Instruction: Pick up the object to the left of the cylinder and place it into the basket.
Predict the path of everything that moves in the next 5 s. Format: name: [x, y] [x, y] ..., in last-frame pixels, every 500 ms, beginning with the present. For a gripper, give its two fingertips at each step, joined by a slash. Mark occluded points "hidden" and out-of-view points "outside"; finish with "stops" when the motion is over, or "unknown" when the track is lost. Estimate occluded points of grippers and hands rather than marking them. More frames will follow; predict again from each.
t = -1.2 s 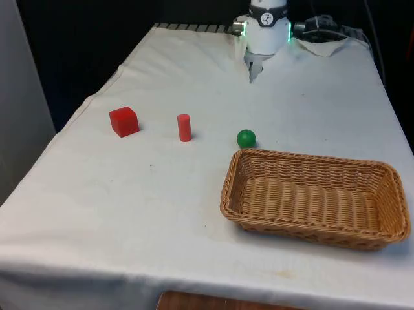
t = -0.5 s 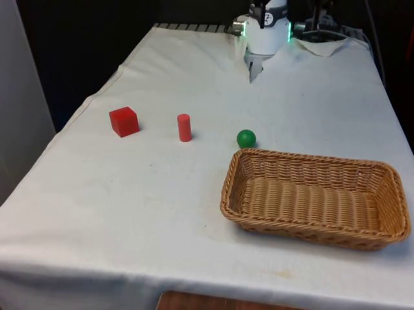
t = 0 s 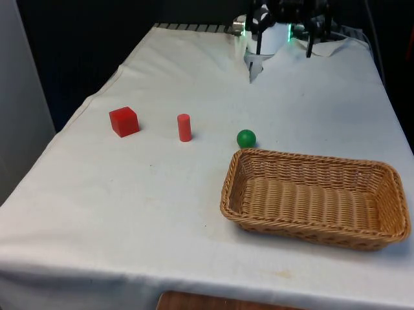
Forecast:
green ball: [246, 139] [246, 139] [246, 139] [246, 139] [246, 139] [246, 139] [246, 139] [242, 139] [238, 138] stops
black two-finger gripper: [258, 54]/[308, 57] [249, 71]/[297, 75] [241, 88]/[287, 93] [232, 106]/[276, 110] [230, 117]/[273, 122] [227, 128]/[269, 133] [222, 137]/[262, 142] [224, 144]/[252, 147] stops

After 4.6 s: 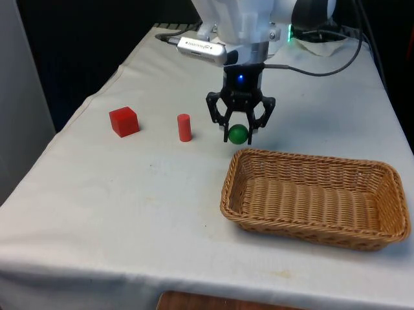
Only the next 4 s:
green ball: [238, 134] [239, 135] [249, 146] [263, 158] [282, 173] [292, 187] [299, 195] stops
black two-finger gripper: [225, 141]/[249, 144] [226, 143]/[251, 145] [235, 154]/[262, 157] [248, 167]/[276, 170] [267, 182]/[296, 186] [277, 195]/[306, 198] [269, 194]/[317, 199] [267, 185]/[322, 192] [268, 166]/[326, 172]

